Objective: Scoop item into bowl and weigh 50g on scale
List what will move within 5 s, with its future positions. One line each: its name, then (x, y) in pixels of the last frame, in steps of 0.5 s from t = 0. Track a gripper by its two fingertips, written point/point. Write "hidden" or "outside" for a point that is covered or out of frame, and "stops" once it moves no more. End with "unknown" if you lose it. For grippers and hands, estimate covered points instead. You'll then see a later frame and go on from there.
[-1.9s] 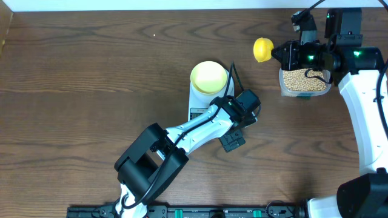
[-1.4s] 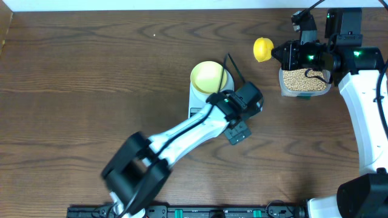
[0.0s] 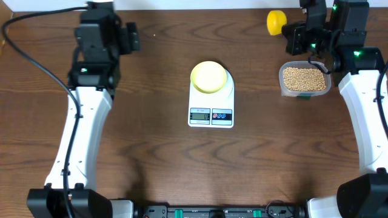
yellow scoop: (279, 24) (285, 21) (286, 22) (281, 30) (279, 33) (277, 34) stops
robot's left gripper: (91, 29)/(126, 26) (82, 33)/(117, 29) (116, 53)/(148, 62) (140, 86)/(165, 105) (146, 109)/(168, 126) (145, 110)/(166, 130) (143, 100)/(165, 123) (147, 97)/(168, 122) stops
robot's right gripper: (284, 28)/(284, 28) (290, 23)/(290, 23) (288, 27)/(288, 27) (284, 34)/(284, 34) (282, 37)/(282, 37) (281, 38)/(281, 38) stops

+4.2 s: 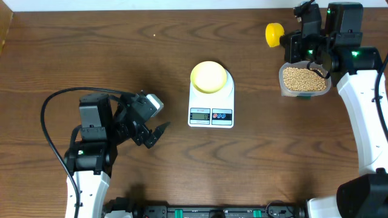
yellow scoop: (277, 36) (277, 36) (277, 36) (277, 36) (290, 31) (327, 36) (334, 51) (321, 61) (319, 62) (317, 69) (320, 79)
robot's right gripper: (281, 39)/(281, 39) (281, 39)/(281, 39) (281, 40)/(281, 40) (281, 39)/(281, 39) (287, 38)/(287, 38) (339, 29)/(339, 29) (334, 49)/(334, 49) (324, 57)/(324, 57) (322, 57)/(322, 57) (318, 63)/(318, 63) (318, 75)/(318, 75)

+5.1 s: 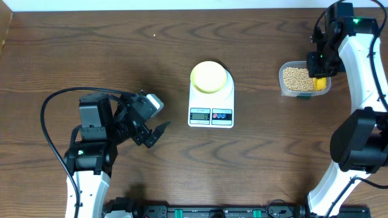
yellow scoop: (320, 81) (317, 80) (315, 78) (312, 77) (310, 77) (308, 77) (309, 78) (313, 76) (316, 75) (318, 70) (296, 66)
robot's right gripper: (318, 74)/(318, 74) (319, 69)/(319, 69) (324, 69)/(324, 69) (310, 78)/(310, 78) (313, 78)/(313, 78) (306, 82)/(306, 82) (309, 81)/(309, 81) (320, 80)/(320, 80) (327, 82)/(327, 82) (329, 77)/(329, 77) (308, 71)/(308, 71)

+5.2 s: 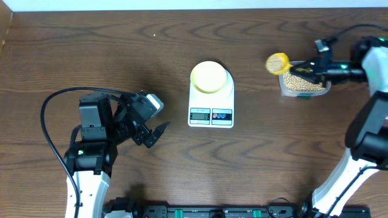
yellow scoop: (281, 64) (239, 56) (229, 59) (220, 62) (214, 64) (214, 62) (213, 63) (209, 64) (217, 53) (250, 48) (290, 59)
robot's right gripper: (289, 70)/(289, 70) (249, 60)/(249, 60) (224, 63)/(224, 63) (217, 65)/(217, 65) (217, 69)/(217, 69) (221, 67)/(221, 67) (217, 70)/(217, 70) (217, 70)/(217, 70) (216, 65)/(216, 65) (257, 49)/(257, 49) (297, 59)/(297, 59)

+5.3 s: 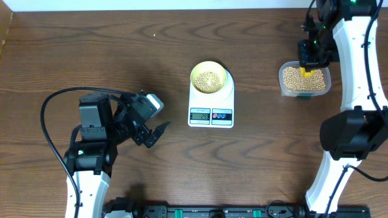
yellow scoop: (307, 70) (313, 82) (318, 79) (319, 78) (314, 76) (311, 76) (311, 76) (316, 76) (323, 73) (320, 67) (287, 63)
robot's right gripper: (308, 69)/(308, 69) (312, 82)/(312, 82) (321, 77)/(321, 77) (317, 78)/(317, 78) (309, 79)/(309, 79) (312, 80)/(312, 80) (312, 81)/(312, 81) (323, 80)/(323, 80) (333, 79)/(333, 79) (332, 73)/(332, 73) (299, 67)/(299, 67)

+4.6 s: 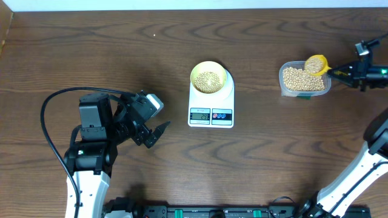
yellow scoop: (318, 66) (279, 62) (237, 65) (218, 65) (212, 68) stops
robot's right gripper: (328, 72)/(328, 72) (289, 67)/(289, 67) (243, 69)/(243, 69) (224, 68)/(224, 68) (219, 70)/(219, 70) (220, 69)/(220, 69) (220, 69)/(220, 69) (220, 67)/(220, 67) (216, 72)/(216, 72) (219, 68)/(219, 68) (219, 68)/(219, 68)

